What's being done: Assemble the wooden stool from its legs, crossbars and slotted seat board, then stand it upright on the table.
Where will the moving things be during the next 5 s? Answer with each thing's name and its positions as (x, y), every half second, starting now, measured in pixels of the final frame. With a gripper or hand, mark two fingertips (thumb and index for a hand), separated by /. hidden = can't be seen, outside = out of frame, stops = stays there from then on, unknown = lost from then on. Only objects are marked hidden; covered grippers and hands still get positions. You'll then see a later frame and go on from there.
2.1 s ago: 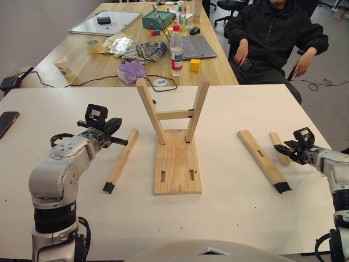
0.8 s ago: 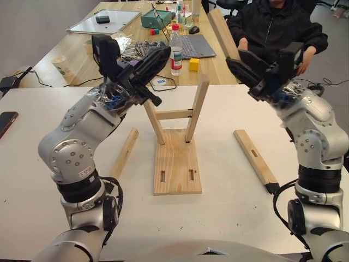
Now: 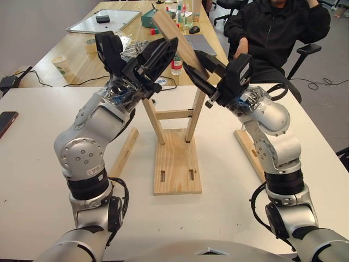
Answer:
short wooden crossbar: (181, 45) (173, 48) (143, 30) (97, 80) (117, 134) (80, 146) (42, 159) (60, 149) (86, 146) (98, 115) (74, 23)
wooden leg with black tip: (121, 160) (121, 160) (121, 160) (121, 160) (121, 155) (105, 158) (89, 161) (90, 161) (103, 159) (106, 159) (106, 159)
left gripper: (177, 38)/(165, 39) (173, 31)/(166, 35) (130, 0)/(124, 3) (99, 68)/(94, 69) (121, 124)/(115, 123) (79, 138)/(73, 138) (36, 151)/(32, 153) (56, 139)/(51, 141) (87, 135)/(82, 137) (99, 100)/(92, 103) (57, 18)/(49, 19)
right gripper: (183, 64)/(195, 51) (176, 68)/(189, 55) (168, 91)/(182, 68) (223, 36)/(249, 20) (225, 35)/(251, 20) (222, 39)/(247, 23) (218, 42)/(242, 26) (214, 45)/(238, 28) (213, 45)/(236, 28) (197, 58)/(216, 43) (150, 55)/(170, 40)
hand on the right: (306, 0)/(303, 0) (293, 1)/(287, 0) (291, 2)/(285, 1) (291, 2)/(286, 2) (293, 3)/(287, 4) (291, 5)/(285, 6) (289, 6)/(283, 8) (293, 9)/(288, 11) (294, 5)/(288, 7) (293, 3)/(287, 4) (291, 3)/(286, 4)

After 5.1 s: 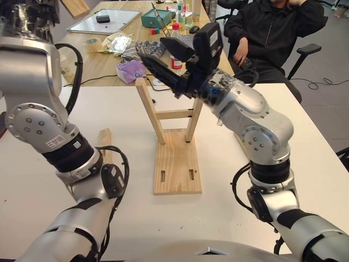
short wooden crossbar: (68, 2) (111, 14) (127, 23) (146, 21) (147, 19) (14, 17) (76, 134) (93, 138) (89, 140) (86, 142) (84, 144)
wooden leg with black tip: (106, 159) (106, 159) hidden (106, 159) (106, 159) (106, 159) (106, 159) (115, 157) (107, 161) (100, 164) (94, 167)
left gripper: (46, 0)/(38, 0) (94, 0)/(87, 0) (107, 0)/(103, 0) (130, 0)/(122, 0) (131, 0)/(123, 0) (0, 5)/(0, 9) (75, 126)/(70, 128) (91, 129)/(85, 132) (88, 130)/(82, 133) (85, 132)/(80, 135) (84, 134)/(78, 137)
right gripper: (139, 54)/(160, 38) (118, 51)/(141, 29) (122, 50)/(145, 31) (141, 40)/(164, 26) (146, 37)/(168, 23) (166, 33)/(189, 16) (243, 0)/(270, 0) (243, 0)/(269, 0) (241, 0)/(267, 0) (239, 0)/(265, 0) (237, 0)/(263, 0)
hand on the right: (291, 3)/(285, 4) (292, 3)/(287, 4) (294, 4)/(290, 7) (293, 4)/(288, 7) (295, 2)/(290, 1) (286, 62)/(287, 68) outside outside outside outside (288, 60)/(287, 66)

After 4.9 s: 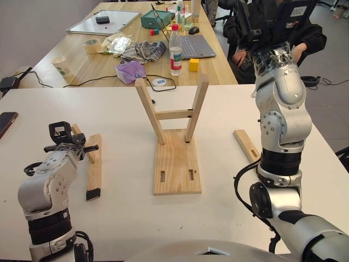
short wooden crossbar: (83, 144) (86, 147) (86, 150) (83, 151) (81, 151) (78, 151) (77, 151) (77, 152) (77, 152) (77, 152) (88, 153)
left gripper: (83, 133)/(77, 136) (87, 138)/(81, 141) (91, 147)/(84, 150) (95, 162)/(86, 162) (51, 114)/(37, 112) (62, 88)/(58, 90) (63, 68)/(59, 70) (71, 109)/(68, 110) (72, 110)/(69, 111) (63, 136)/(59, 146) (82, 166)/(75, 176)
right gripper: (237, 0)/(263, 0) (237, 0)/(262, 0) (236, 1)/(262, 0) (236, 2)/(263, 0) (235, 2)/(262, 0) (227, 4)/(254, 0) (226, 7)/(254, 1) (226, 10)/(254, 4) (227, 10)/(254, 4) (232, 12)/(259, 7) (236, 14)/(263, 9)

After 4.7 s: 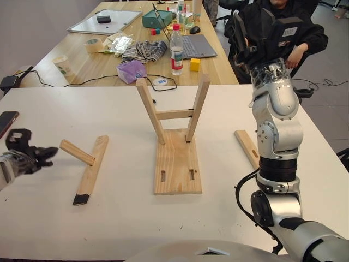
short wooden crossbar: (77, 152) (95, 153) (122, 166) (88, 97) (69, 34) (82, 5) (107, 11) (128, 20) (143, 34) (151, 57) (170, 131)
wooden leg with black tip: (91, 170) (93, 169) (98, 168) (88, 111) (105, 62) (158, 45) (188, 53) (197, 57) (207, 60) (210, 61) (207, 128)
left gripper: (58, 148)/(53, 163) (98, 178)/(91, 185) (100, 181)/(93, 185) (94, 131)/(88, 137) (111, 91)/(106, 99) (155, 83)/(148, 90) (177, 94)/(168, 99) (187, 101)/(177, 105) (177, 93)/(170, 102) (121, 73)/(128, 83) (107, 74)/(112, 84)
right gripper: (235, 13)/(262, 8) (237, 15)/(264, 10) (237, 16)/(264, 11) (238, 13)/(259, 13) (248, 7)/(254, 10) (267, 0)/(250, 2) (262, 0)/(239, 2) (227, 1)/(215, 8) (214, 8)/(204, 15) (209, 39)/(194, 37) (194, 129)/(196, 116)
hand on the right: (285, 62)/(286, 68) (286, 63)/(287, 69) (286, 63)/(287, 69) (286, 62)/(287, 69) (289, 60)/(288, 68) (291, 59)/(290, 67) outside (296, 1)/(289, 0) outside (311, 0)/(305, 0) (285, 7)/(282, 1)

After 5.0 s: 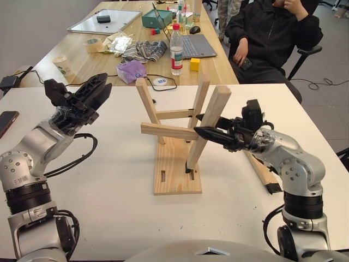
short wooden crossbar: (170, 131) (173, 141) (175, 143) (173, 154) (169, 156) (165, 157) (167, 154) stops
wooden leg with black tip: (207, 128) (206, 139) (207, 142) (206, 149) (202, 151) (197, 151) (200, 149) stops
wooden leg with black tip: (257, 161) (257, 161) (257, 161) (257, 161) (257, 161) (256, 160) (257, 161) (257, 161) (252, 143) (225, 50) (197, 18)
slotted seat board with two fitted legs: (176, 143) (176, 143) (176, 143) (176, 143) (173, 142) (169, 141) stops
left gripper: (107, 74)/(112, 84) (114, 73)/(118, 84) (118, 73)/(122, 84) (119, 72)/(123, 83) (118, 74)/(122, 84) (117, 76)/(122, 86) (91, 78)/(97, 88) (60, 77)/(63, 87) (81, 67)/(85, 75) (111, 19)/(120, 22) (134, 0)/(146, 0)
right gripper: (194, 129)/(196, 116) (194, 139)/(197, 127) (196, 142)/(199, 131) (194, 154)/(195, 139) (190, 159)/(190, 143) (185, 160)/(185, 145) (226, 156)/(237, 141) (250, 163)/(268, 154) (246, 149)/(259, 143) (219, 42)/(231, 41) (194, 20)/(205, 13)
hand on the left: (244, 59)/(239, 66) (244, 59)/(239, 66) (243, 59)/(238, 66) (243, 60)/(238, 67) (245, 61)/(240, 68) (246, 63)/(243, 70) (248, 62)/(244, 70) (248, 63)/(244, 71) (248, 64)/(244, 71) (248, 63)/(244, 71) outside
hand on the right: (285, 7)/(282, 1) (283, 7)/(278, 1) (282, 8)/(277, 1) (293, 57)/(291, 61) (295, 70)/(295, 78) (293, 71)/(294, 80) (313, 59)/(317, 68) (328, 62)/(333, 67) (337, 79)/(340, 84) (333, 74)/(333, 83) (331, 74)/(329, 84)

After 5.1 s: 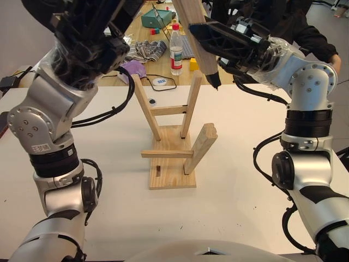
wooden leg with black tip: (192, 19) (181, 25) (170, 44) (172, 45) (167, 53) (124, 52) (71, 49) (90, 88) (127, 138) (129, 141) (132, 144)
left gripper: (137, 0)/(150, 0) (142, 0)/(155, 0) (161, 0)/(166, 0) (174, 0)/(166, 0) (179, 16)/(168, 18) (131, 21)/(122, 26) (71, 23)/(65, 29) (92, 71)/(88, 71) (134, 130)/(130, 123) (137, 136)/(134, 127) (141, 142)/(138, 132)
right gripper: (189, 27)/(201, 17) (177, 34)/(189, 21) (162, 71)/(172, 51) (162, 75)/(171, 55) (164, 91)/(169, 68) (176, 91)/(180, 68) (191, 87)/(195, 63) (201, 101)/(199, 78) (211, 120)/(201, 97) (211, 124)/(200, 101) (210, 129)/(198, 106)
hand on the right: (330, 74)/(328, 84) (329, 75)/(327, 86) (326, 80)/(323, 88) (324, 79)/(322, 87) (324, 79)/(323, 87) (326, 79)/(324, 87) (327, 78)/(325, 87) stops

